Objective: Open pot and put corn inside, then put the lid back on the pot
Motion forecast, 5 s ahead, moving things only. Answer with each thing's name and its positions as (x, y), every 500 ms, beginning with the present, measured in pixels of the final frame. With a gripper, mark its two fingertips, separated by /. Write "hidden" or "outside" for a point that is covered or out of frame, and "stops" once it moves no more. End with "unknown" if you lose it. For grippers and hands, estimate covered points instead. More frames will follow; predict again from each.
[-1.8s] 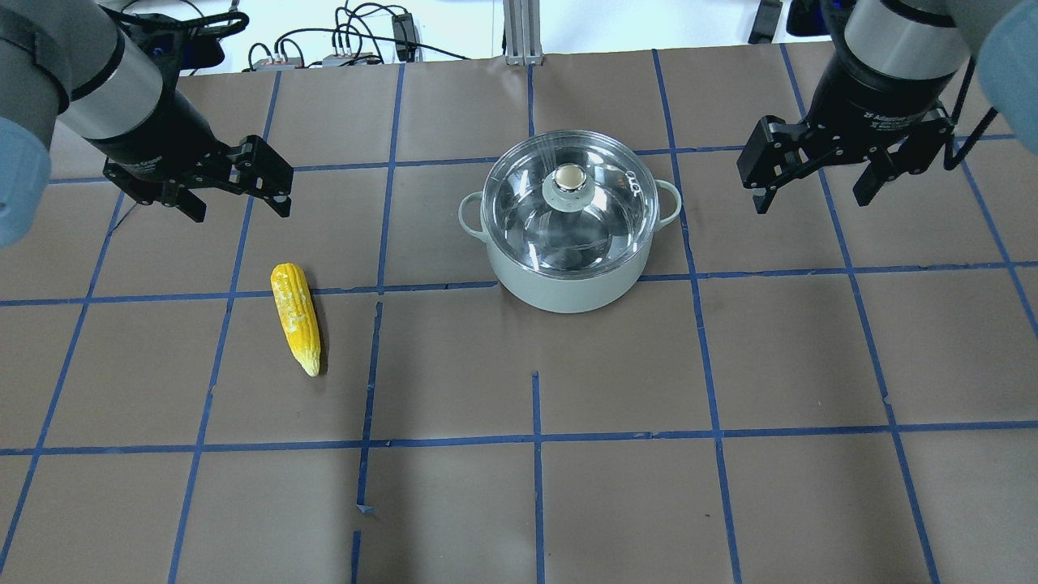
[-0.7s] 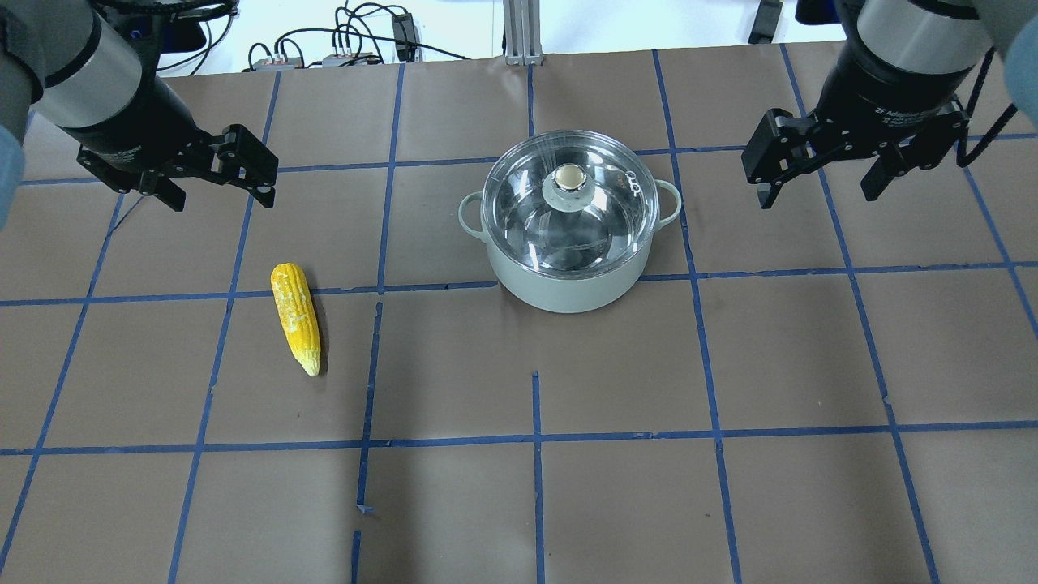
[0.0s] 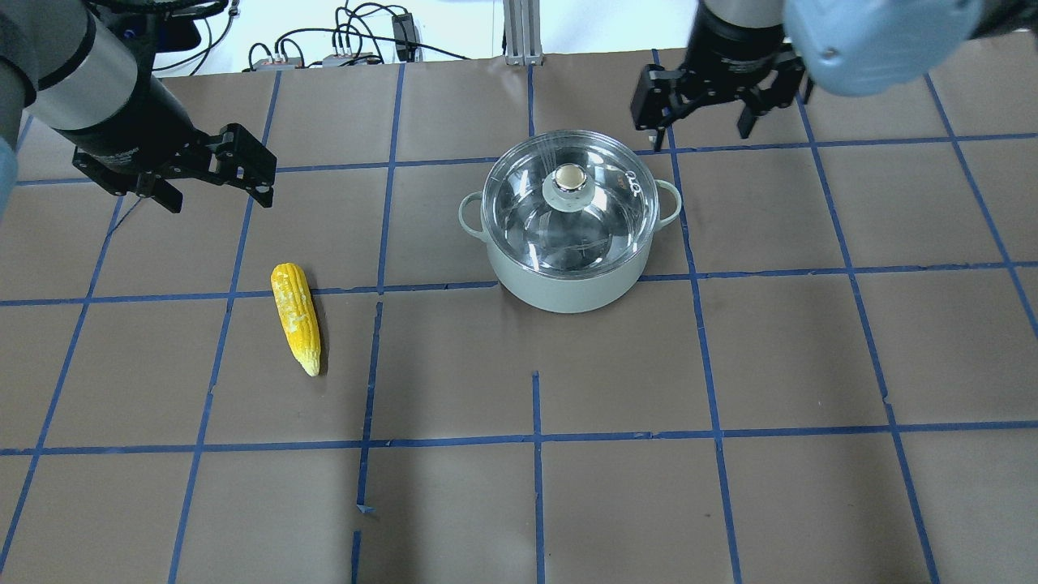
glass pot lid: (569, 203) (569, 203) (569, 203) (569, 203) (569, 203) (569, 203) (573, 203) (604, 186) (646, 162) (688, 138) (747, 172)
robot's left gripper: (184, 205)/(267, 199) (198, 205)/(278, 198) (198, 194)/(279, 187) (219, 173)/(296, 165) (224, 172)/(300, 163) (231, 161)/(304, 156) (235, 170)/(299, 168) (206, 234)/(263, 229) (212, 253)/(269, 247) (200, 266)/(258, 259) (196, 283)/(256, 269)
robot's right gripper: (653, 143)/(734, 131) (561, 137)/(633, 134) (553, 146)/(622, 146) (542, 167)/(608, 165) (544, 171)/(606, 169) (547, 180)/(606, 177) (553, 179)/(598, 176) (558, 177)/(592, 175) (562, 146)/(599, 144) (632, 97)/(676, 89) (767, 106)/(820, 100)

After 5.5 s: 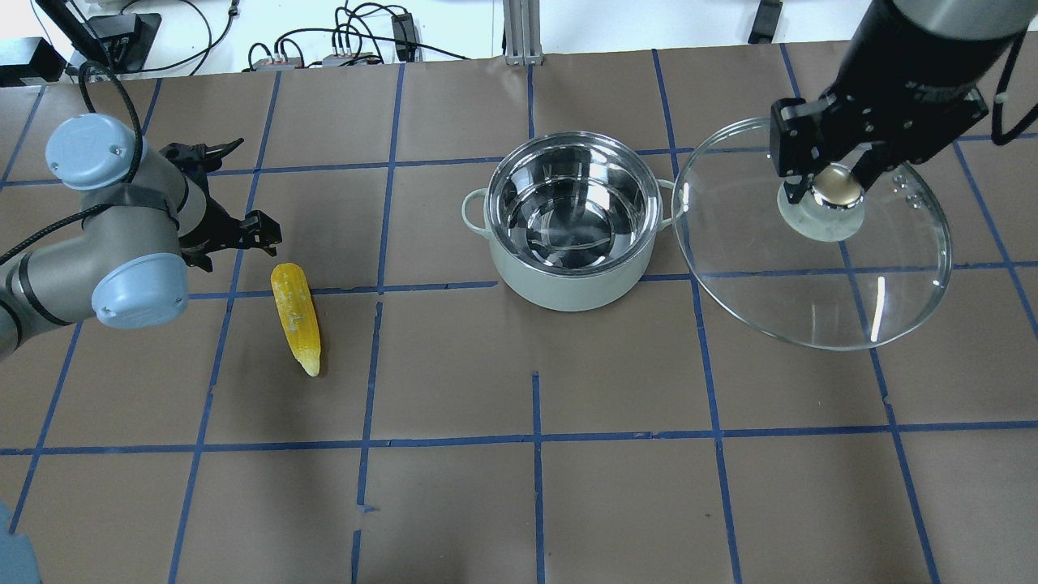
glass pot lid: (813, 232) (813, 251) (803, 232) (810, 213) (815, 206) (811, 210) (799, 212) (790, 213) (791, 213) (797, 210) (807, 205)
yellow corn cob: (297, 318) (297, 318) (297, 318) (297, 318) (297, 318) (295, 319) (291, 307) (323, 273) (415, 239) (487, 216) (535, 196)
robot's left gripper: (212, 266)/(271, 251) (232, 267)/(288, 249) (247, 282)/(302, 263) (253, 294)/(306, 274) (257, 301)/(310, 282) (268, 306)/(309, 290) (271, 287)/(287, 280) (296, 248)/(307, 242) (389, 210)/(400, 201) (456, 187)/(465, 176) (507, 172)/(515, 161)
robot's right gripper: (789, 188)/(845, 183) (790, 217)/(844, 212) (786, 194)/(836, 190) (796, 157)/(845, 153) (795, 171)/(844, 167) (795, 171)/(846, 167) (780, 173)/(831, 169) (766, 177)/(817, 172) (768, 177)/(819, 171) (771, 173)/(821, 167) (783, 168)/(835, 161)

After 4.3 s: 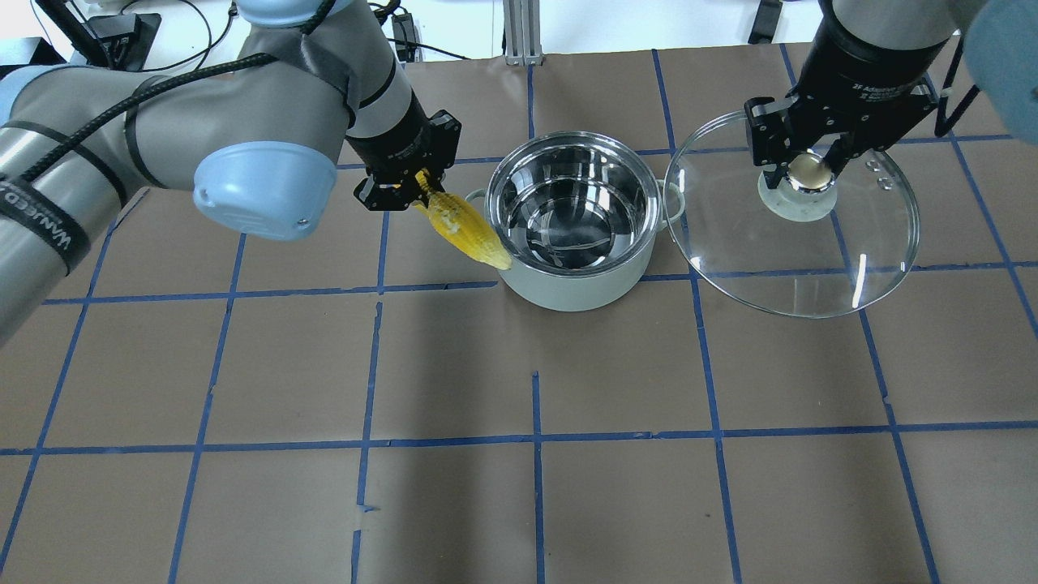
glass pot lid: (791, 213) (802, 207) (811, 203) (814, 203) (781, 199) (699, 191) (639, 183) (597, 176) (578, 179) (574, 188) (573, 189)
yellow corn cob: (464, 225) (511, 206) (556, 189) (570, 203) (577, 211) stops
robot's left gripper: (426, 201)/(436, 191) (489, 174)/(497, 163) (509, 178)/(521, 159) (486, 187)/(524, 133) (404, 175)/(464, 145) (301, 162)/(372, 155) (218, 176)/(299, 171) (192, 202)/(280, 196) (202, 221)/(288, 216) (203, 210)/(288, 205) (203, 211)/(288, 205)
robot's right gripper: (769, 176)/(820, 170) (777, 171)/(829, 164) (787, 166)/(839, 159) (791, 165)/(842, 157) (782, 168)/(832, 162) (685, 158)/(729, 152) (603, 161)/(641, 155) (570, 145)/(606, 138) (555, 156)/(589, 149) stops

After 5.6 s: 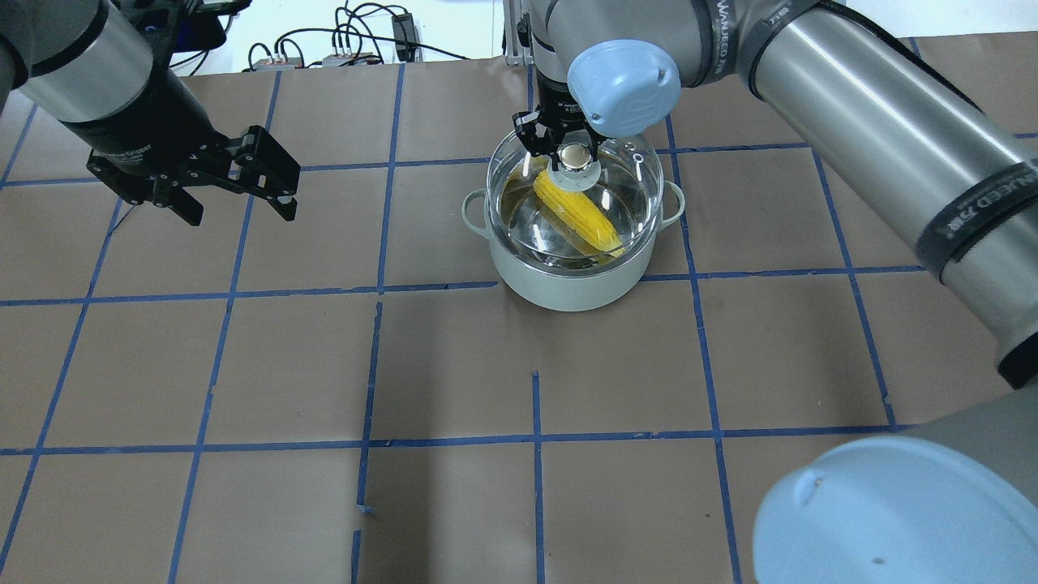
robot's right gripper: (556, 163)/(590, 155) (557, 166)/(591, 158) (556, 166)/(590, 158) (556, 168)/(590, 160) (556, 172)/(590, 164) (555, 173)/(589, 165) (556, 175)/(590, 167) (557, 176)/(591, 168) (554, 173)/(593, 165) (555, 164)/(599, 153) (626, 100)/(697, 88)

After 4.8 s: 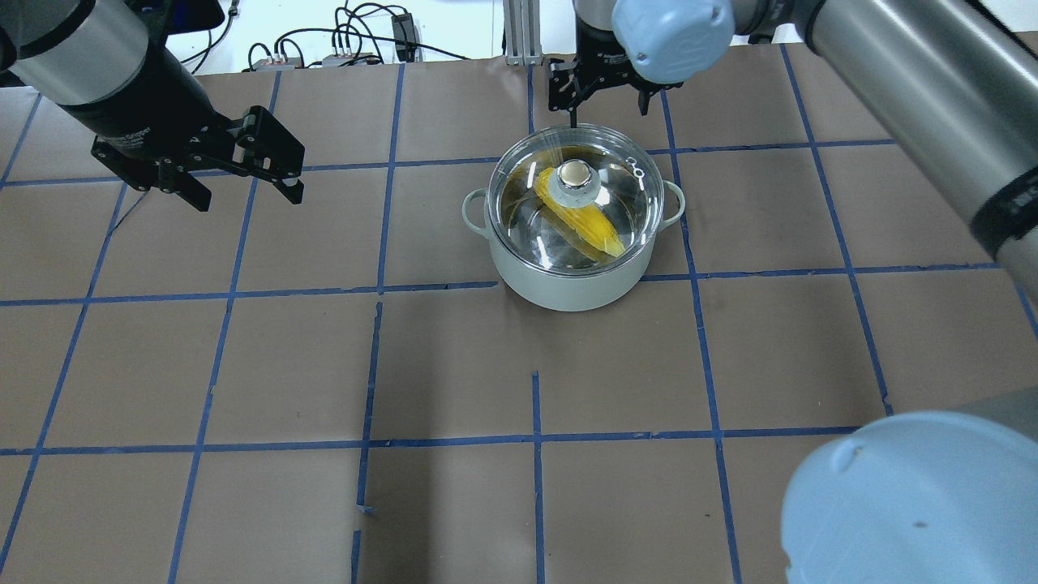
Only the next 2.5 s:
robot's right gripper: (578, 122)/(639, 110) (719, 93)/(800, 83) (776, 182)/(871, 177) (778, 191)/(874, 185) (776, 174)/(871, 168) (772, 166)/(865, 160)

